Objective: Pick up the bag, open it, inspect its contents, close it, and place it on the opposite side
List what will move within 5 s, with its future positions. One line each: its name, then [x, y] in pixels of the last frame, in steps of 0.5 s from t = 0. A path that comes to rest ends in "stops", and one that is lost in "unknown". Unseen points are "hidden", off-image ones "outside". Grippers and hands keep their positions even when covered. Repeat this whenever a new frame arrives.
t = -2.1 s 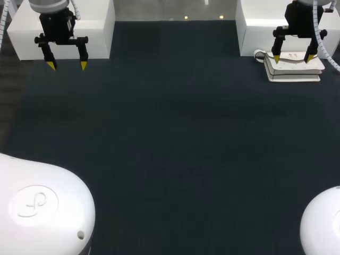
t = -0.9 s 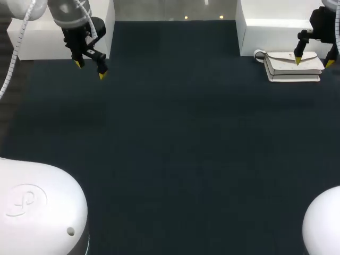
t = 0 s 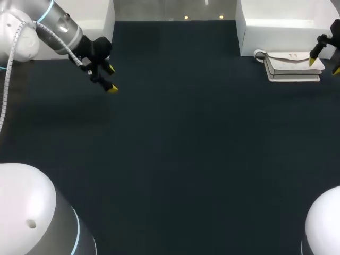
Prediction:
robot's left gripper: [112, 79] [119, 80] [123, 79] stops
robot's right gripper: [324, 67] [327, 67] [328, 66] [329, 63] [329, 62] [325, 61] [323, 58] [320, 58] [313, 55] [323, 56] [327, 60]

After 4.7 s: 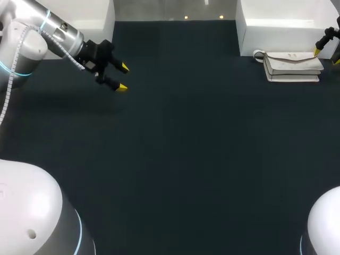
white handbag with strap: [292, 67] [292, 67] [292, 67] [291, 67] [288, 68] [280, 72] [273, 78] [268, 79] [257, 88] [247, 95] [238, 100]
robot's right gripper: [327, 57] [325, 62] [320, 63] [318, 63] [316, 64] [308, 66] [300, 69] [298, 69] [285, 77] [271, 88] [266, 93]

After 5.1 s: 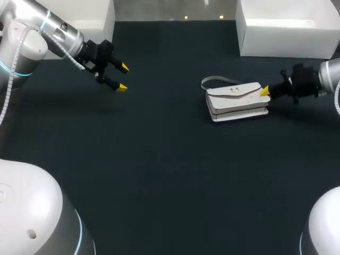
white handbag with strap: [236, 101] [234, 102] [233, 103] [233, 103] [233, 103] [233, 103] [232, 103] [229, 102] [226, 103] [202, 102] [189, 99]
robot's right gripper: [264, 95] [261, 98] [260, 100] [266, 99] [265, 100] [261, 100] [261, 100] [255, 99] [255, 101] [230, 99] [217, 96]

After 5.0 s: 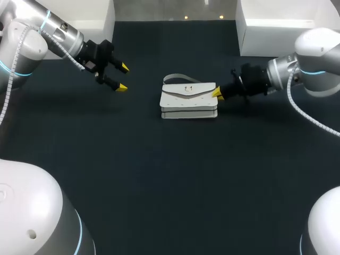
white handbag with strap: [189, 99] [179, 97] [176, 96] stops
robot's left gripper: [124, 78] [124, 78] [124, 78] [124, 78] [124, 78] [124, 78] [124, 78] [125, 78] [131, 72] [135, 71] [140, 73]
robot's right gripper: [217, 96] [205, 94] [203, 92] [201, 91] [212, 85] [213, 80] [212, 80] [210, 77] [208, 79] [203, 85] [200, 87]

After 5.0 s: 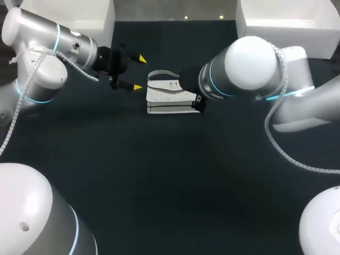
robot's left gripper: [140, 73] [146, 73] [152, 75] [153, 75] [153, 75] [153, 76] [152, 77] [153, 78] [154, 81] [158, 81] [157, 75]
robot's right gripper: [200, 87] [195, 97] [195, 98] [194, 98] [192, 98] [192, 99] [191, 100] [188, 100] stops

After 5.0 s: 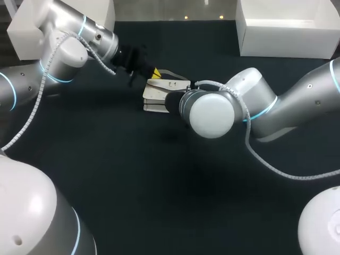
robot's left gripper: [157, 75] [155, 66] [152, 63] [150, 73] [153, 80] [154, 82] [156, 84] [159, 83] [160, 77] [157, 67] [157, 67]

